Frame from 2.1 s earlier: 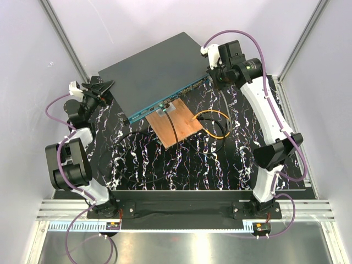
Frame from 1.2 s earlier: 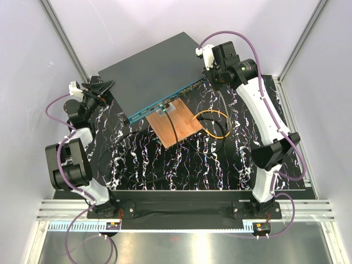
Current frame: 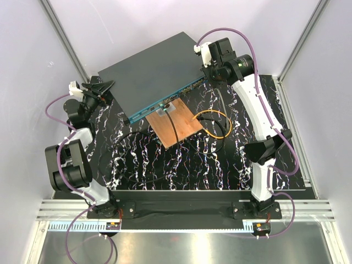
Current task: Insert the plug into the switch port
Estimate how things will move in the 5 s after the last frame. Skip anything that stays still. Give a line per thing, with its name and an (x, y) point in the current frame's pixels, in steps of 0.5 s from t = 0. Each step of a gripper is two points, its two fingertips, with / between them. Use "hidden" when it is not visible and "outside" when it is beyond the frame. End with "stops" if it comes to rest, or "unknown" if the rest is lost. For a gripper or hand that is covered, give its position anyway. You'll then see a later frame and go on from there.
short black network cable: (208, 137) (208, 137) (208, 137) (208, 137) (208, 137) (208, 137) (208, 136) (211, 133) (215, 132) stops
robot's left gripper: (117, 87)/(114, 81) (117, 87)/(114, 81) (116, 89)/(114, 82) (106, 93)/(107, 83) (97, 95)/(104, 88) (97, 96)/(104, 89) (95, 92)/(103, 86) (99, 83)/(111, 82) (141, 78)/(152, 96) (192, 120)/(190, 140) (200, 139)/(198, 145)
robot's right gripper: (213, 84)/(213, 84) (209, 85)/(212, 83) (215, 102)/(230, 91) (228, 140)/(237, 127) (208, 158)/(211, 147) (199, 154)/(202, 147) (203, 154)/(203, 154) (207, 145)/(207, 145) (218, 149)/(218, 149) stops

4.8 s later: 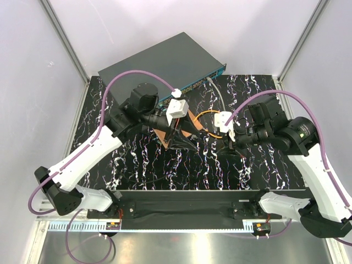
short black network cable: (215, 132) (214, 133) (212, 133) (213, 131) (222, 119) (244, 115) (244, 119) (243, 113) (238, 109) (232, 102) (229, 99)
robot's left gripper: (200, 135)/(197, 147) (200, 141)/(199, 142) (201, 140)/(201, 141) (199, 128)/(199, 140) (113, 82)/(122, 81) (97, 103)/(99, 90) (97, 102)/(99, 90) (112, 103)/(112, 91) (120, 99)/(121, 90) stops
robot's right gripper: (216, 151)/(216, 151) (216, 156)/(216, 145) (209, 147)/(209, 140) (208, 141)/(208, 141) (226, 116)/(226, 116) (245, 102)/(245, 102) (261, 120)/(261, 120) (246, 109)/(246, 109) (232, 99)/(232, 99) (226, 90)/(226, 90) (222, 87)/(222, 87)

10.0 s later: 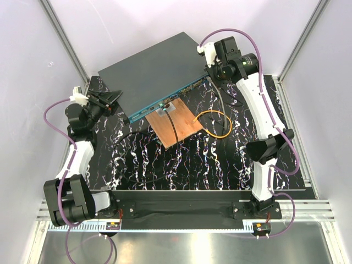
yellow network cable: (214, 123) (214, 123) (214, 123) (214, 123) (214, 123) (218, 106) (219, 102) stops
robot's left gripper: (122, 98)/(122, 91) (121, 98)/(122, 91) (119, 100)/(121, 91) (111, 99)/(115, 89) (109, 97)/(113, 88) stops
robot's right gripper: (216, 84)/(216, 84) (215, 85)/(218, 82) (230, 105)/(241, 97) (237, 145)/(243, 137) (216, 150)/(218, 144) (212, 139)/(214, 134) (229, 149)/(231, 144) (255, 113)/(259, 111) (237, 100)/(241, 100) (235, 103)/(241, 103) (234, 100)/(239, 100)

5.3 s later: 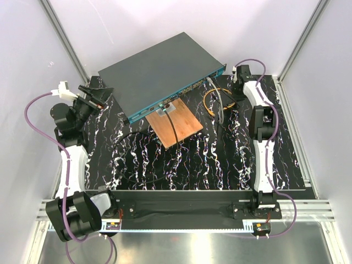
grey network cable: (218, 101) (218, 102) (229, 107) (236, 108) (227, 106) (222, 104) stops
yellow network cable: (219, 102) (235, 112) (266, 100) (272, 96) (250, 107) (240, 113) (238, 121) (232, 123) (226, 118) (227, 122) (226, 123)
robot's left gripper: (106, 97)/(112, 88) (91, 83)/(102, 77) (131, 65)/(145, 81) (204, 94)/(207, 117) (243, 113)/(244, 131) (247, 120)/(247, 132) (247, 126)/(247, 126) (231, 112)/(231, 112) (231, 116)/(231, 116) (231, 119)/(231, 119) (231, 120)/(231, 120)
robot's right gripper: (234, 102)/(236, 102) (257, 109)/(257, 109) (289, 95)/(289, 95) (290, 92)/(290, 92) (269, 108)/(269, 108) (263, 112)/(263, 112) (260, 114)/(260, 114) (257, 108)/(270, 106) (239, 128)/(245, 113) (238, 125)/(241, 118) (238, 122)/(239, 117)

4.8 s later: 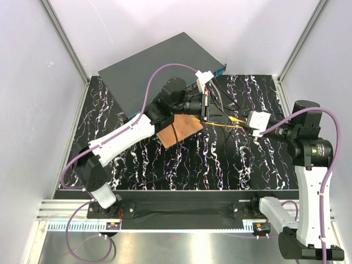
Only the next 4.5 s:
yellow network cable: (225, 123) (226, 123) (233, 115) (236, 103) (221, 103) (220, 103) stops
robot's left gripper: (230, 121)/(231, 121) (231, 121)/(231, 121) (198, 88)/(205, 88) (96, 81)/(103, 74) (110, 101)/(113, 88) (117, 97)/(118, 90) stops
robot's right gripper: (238, 123)/(240, 117) (236, 120)/(236, 120) (242, 100)/(242, 100) (238, 84)/(238, 84) (224, 85)/(224, 85) (221, 87)/(221, 87) (220, 86)/(220, 86) stops

